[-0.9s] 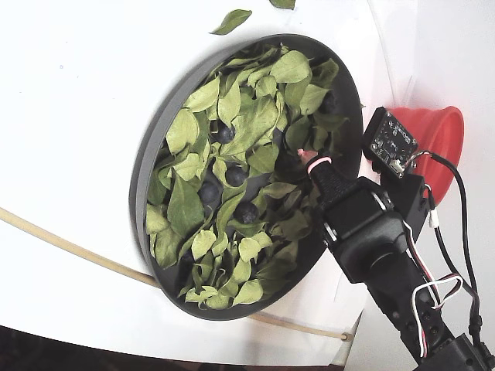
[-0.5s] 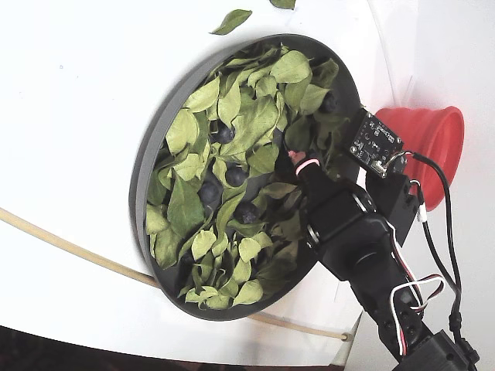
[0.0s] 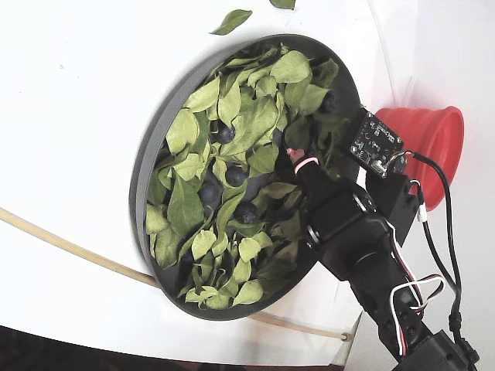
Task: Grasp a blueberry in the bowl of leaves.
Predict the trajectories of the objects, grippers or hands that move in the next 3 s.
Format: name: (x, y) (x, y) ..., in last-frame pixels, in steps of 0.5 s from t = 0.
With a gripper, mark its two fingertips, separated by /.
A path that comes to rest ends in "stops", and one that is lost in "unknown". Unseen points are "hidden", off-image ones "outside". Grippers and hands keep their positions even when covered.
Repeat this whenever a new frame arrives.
black robot gripper: (288, 151)/(293, 157) (285, 145)/(291, 152) (278, 149)/(283, 155) (274, 149)/(279, 155) (271, 150)/(277, 156) stops

